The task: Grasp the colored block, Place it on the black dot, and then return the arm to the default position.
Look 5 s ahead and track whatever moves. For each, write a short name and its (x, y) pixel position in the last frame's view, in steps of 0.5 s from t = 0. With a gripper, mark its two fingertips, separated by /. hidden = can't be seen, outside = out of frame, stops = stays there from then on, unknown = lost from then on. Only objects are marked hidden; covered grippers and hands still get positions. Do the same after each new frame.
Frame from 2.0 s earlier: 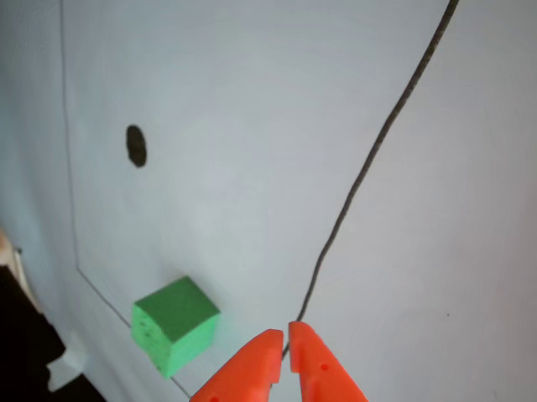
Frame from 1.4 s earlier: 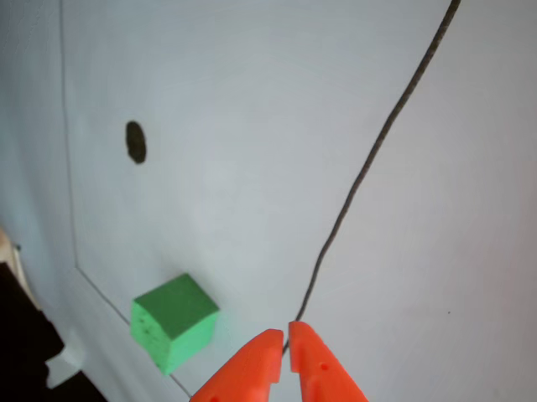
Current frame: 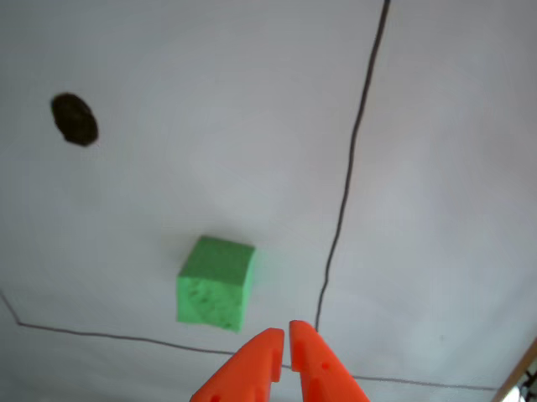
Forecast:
green foam block: (216, 284) (239, 244) (255, 261) (254, 267) (206, 280) (160, 331) (166, 347) (238, 340) (258, 337) stops
orange gripper: (277, 330)/(298, 322) (278, 330)/(298, 322) (278, 330)/(298, 322) (196, 322)/(298, 321) (74, 332)/(298, 322) (27, 346)/(297, 324) (47, 342)/(297, 323) (158, 325)/(297, 323) (190, 322)/(297, 323) stops

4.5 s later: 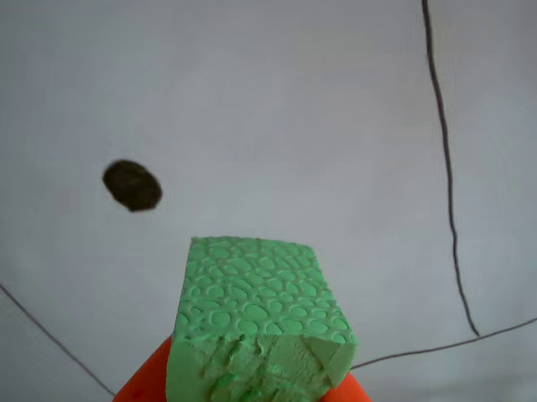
green foam block: (258, 336) (258, 336) (258, 337) (258, 338) (258, 338) (258, 338) (258, 338) (258, 338) (258, 338) (240, 339) (221, 310)
orange gripper: (190, 322)/(298, 322) (190, 322)/(298, 323) (190, 322)/(297, 323) (190, 322)/(297, 323) (190, 322)/(297, 323) (190, 322)/(297, 323) (190, 322)/(297, 323) (190, 322)/(297, 323) (190, 322)/(297, 323) (162, 324)/(296, 323) (69, 337)/(296, 321)

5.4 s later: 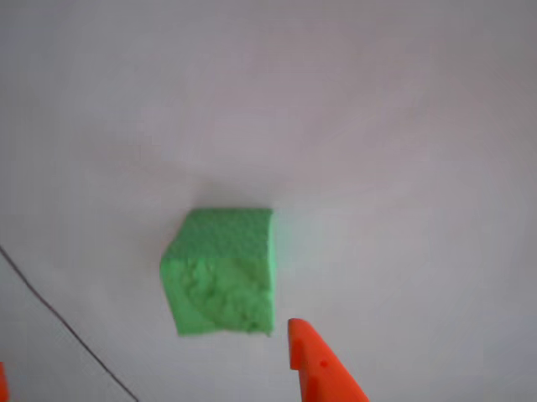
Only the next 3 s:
green foam block: (221, 271) (138, 124) (201, 143) (246, 163) (219, 190) (174, 183) (118, 154)
orange gripper: (0, 364)/(296, 321) (78, 332)/(298, 321) (188, 331)/(297, 322) (276, 330)/(297, 323) stops

